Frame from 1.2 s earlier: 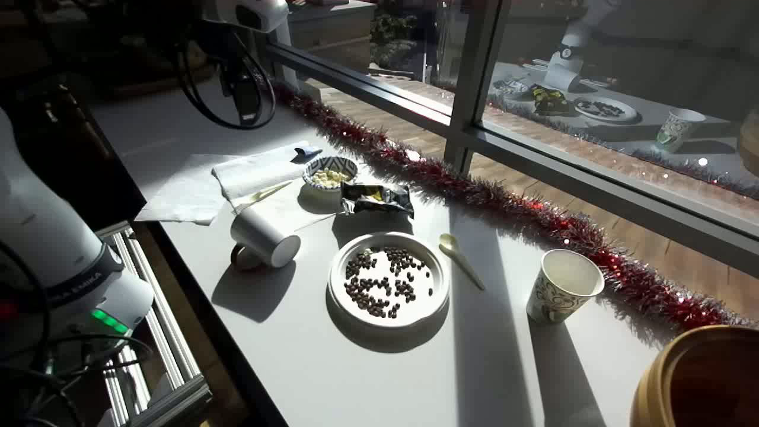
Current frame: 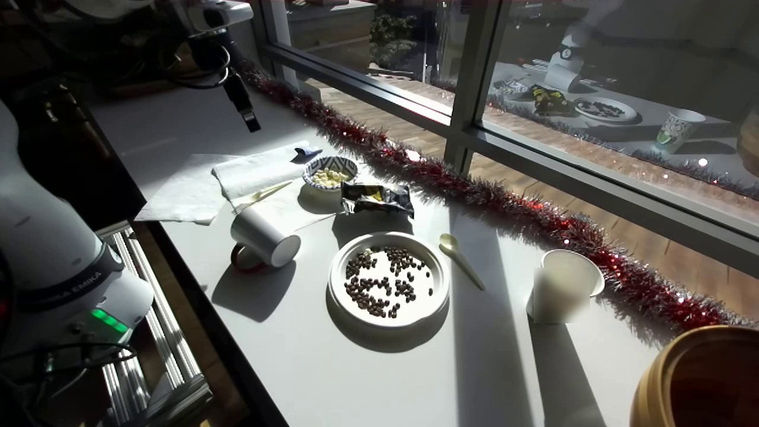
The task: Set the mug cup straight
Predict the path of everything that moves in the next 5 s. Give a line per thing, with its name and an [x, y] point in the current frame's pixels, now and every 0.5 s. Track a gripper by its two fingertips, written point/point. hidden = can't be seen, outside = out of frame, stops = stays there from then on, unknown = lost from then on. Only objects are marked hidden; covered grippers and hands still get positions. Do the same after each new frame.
white mug with red handle: [263, 238] [263, 238] [263, 238] [263, 238] [263, 238] [268, 242] [278, 249] [284, 252] [282, 248] [278, 237] [275, 219]
gripper: [257, 129]/[252, 120] [263, 155]/[268, 158] [255, 176]/[263, 185] [255, 182]/[253, 194] [260, 192]/[250, 208] [269, 202]/[257, 217] [273, 216]/[267, 222] [280, 218]/[276, 222] [281, 218]/[279, 220] [278, 206]/[276, 207] [274, 190]/[272, 192]

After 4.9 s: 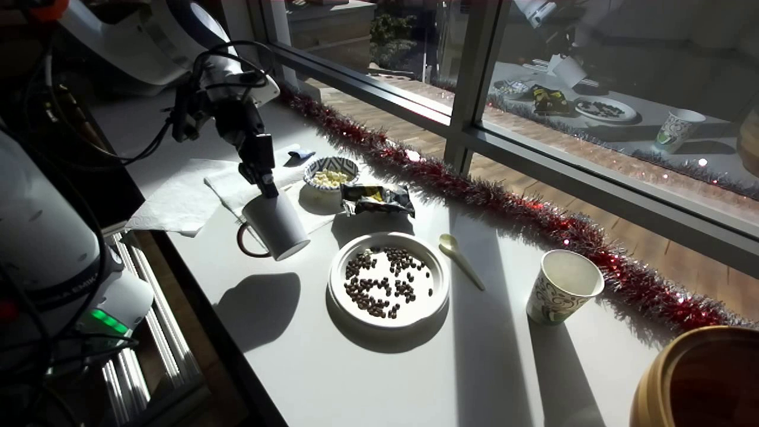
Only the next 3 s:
white mug with red handle: [275, 225] [276, 202] [277, 182] [271, 188] [265, 188] [271, 171] [282, 184]
gripper: [275, 195]/[274, 197] [275, 173]/[274, 174] [282, 162]/[281, 162] [284, 179]/[281, 177] [280, 185]/[277, 183] [282, 167]/[280, 165] [290, 183]/[288, 180]

